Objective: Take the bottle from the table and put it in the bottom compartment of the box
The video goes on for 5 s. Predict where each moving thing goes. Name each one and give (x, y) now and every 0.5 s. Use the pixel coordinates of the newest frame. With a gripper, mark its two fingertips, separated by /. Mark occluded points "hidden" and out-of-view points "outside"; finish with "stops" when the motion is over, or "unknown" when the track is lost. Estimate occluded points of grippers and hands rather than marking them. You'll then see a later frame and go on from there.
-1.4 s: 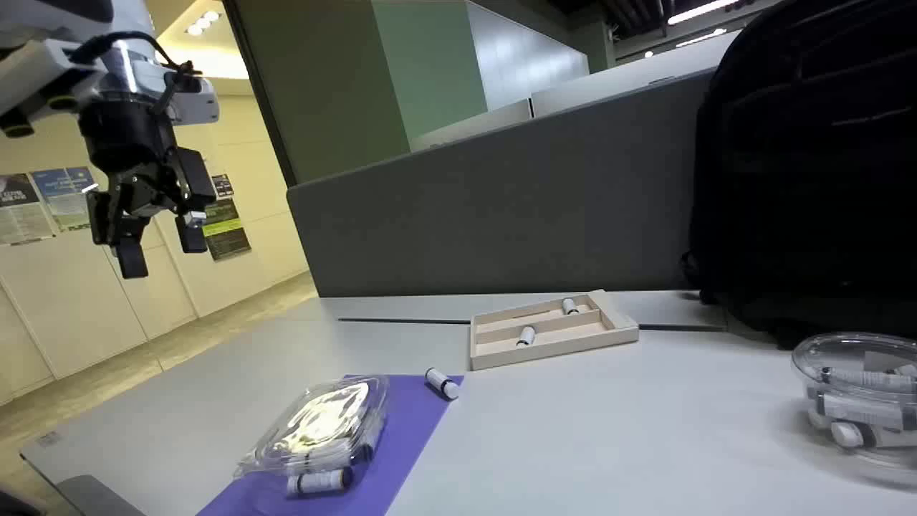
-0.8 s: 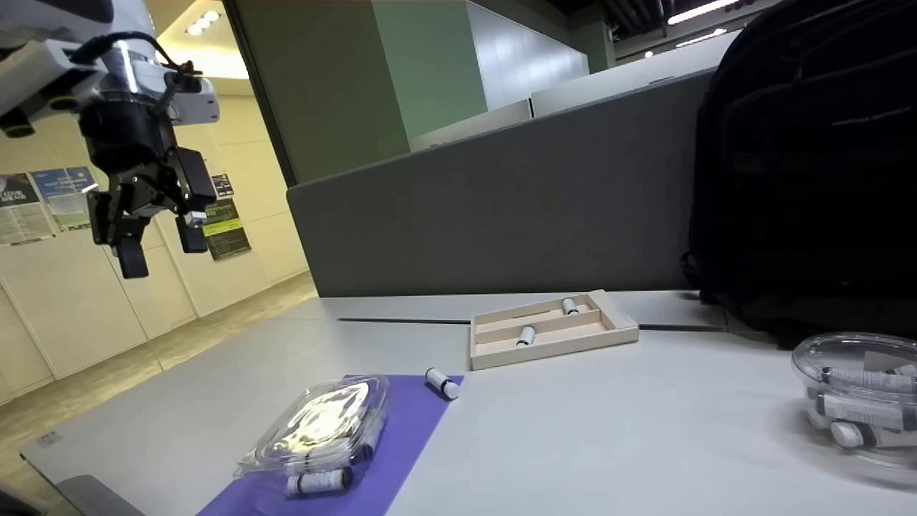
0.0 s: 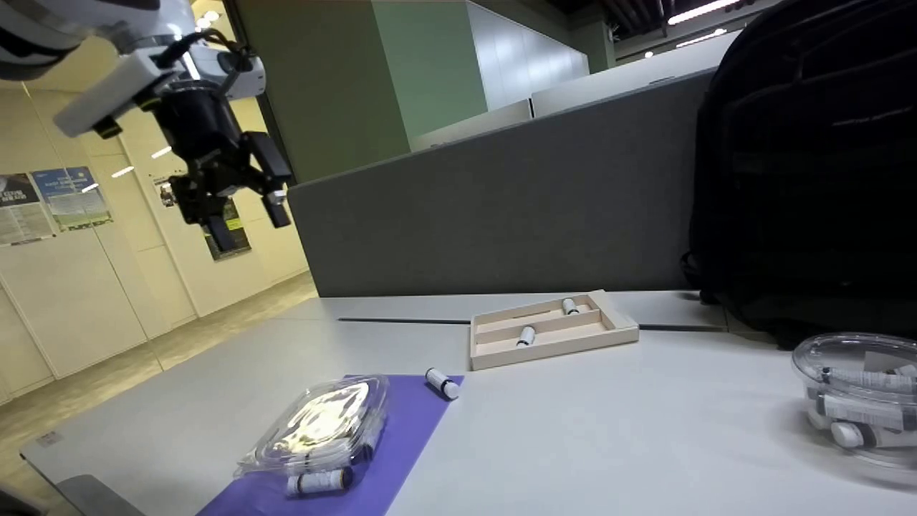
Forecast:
small white bottle: (443, 384) (443, 384) (443, 384) (443, 384) (443, 384) (443, 384) (443, 384) (443, 384) (442, 384) (441, 378) (453, 334)
gripper: (279, 226)/(229, 248) (374, 222)/(322, 240) (420, 242)/(364, 259) (432, 239)/(379, 259) (449, 277)/(404, 303) (455, 318)/(409, 344) (455, 349)/(407, 373) (461, 364)/(413, 384) (458, 375)/(427, 389) (446, 378)/(432, 383) (455, 331)/(442, 335)

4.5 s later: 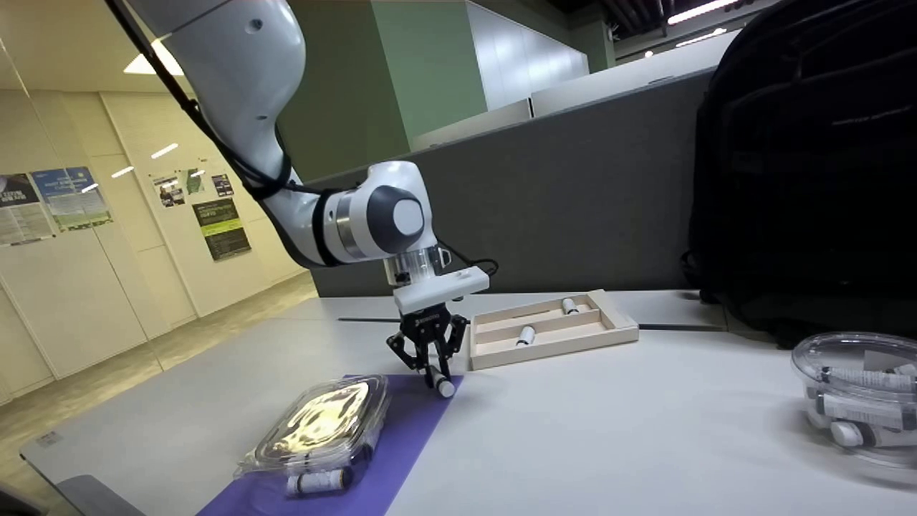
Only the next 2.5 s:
small white bottle: (440, 381) (452, 337) (469, 316) (489, 314) (500, 325) (506, 331)
gripper: (446, 379)/(433, 385) (453, 334)/(440, 338) (479, 305)/(466, 308) (498, 311)/(484, 313) (512, 317)/(499, 319) (519, 326)/(499, 329)

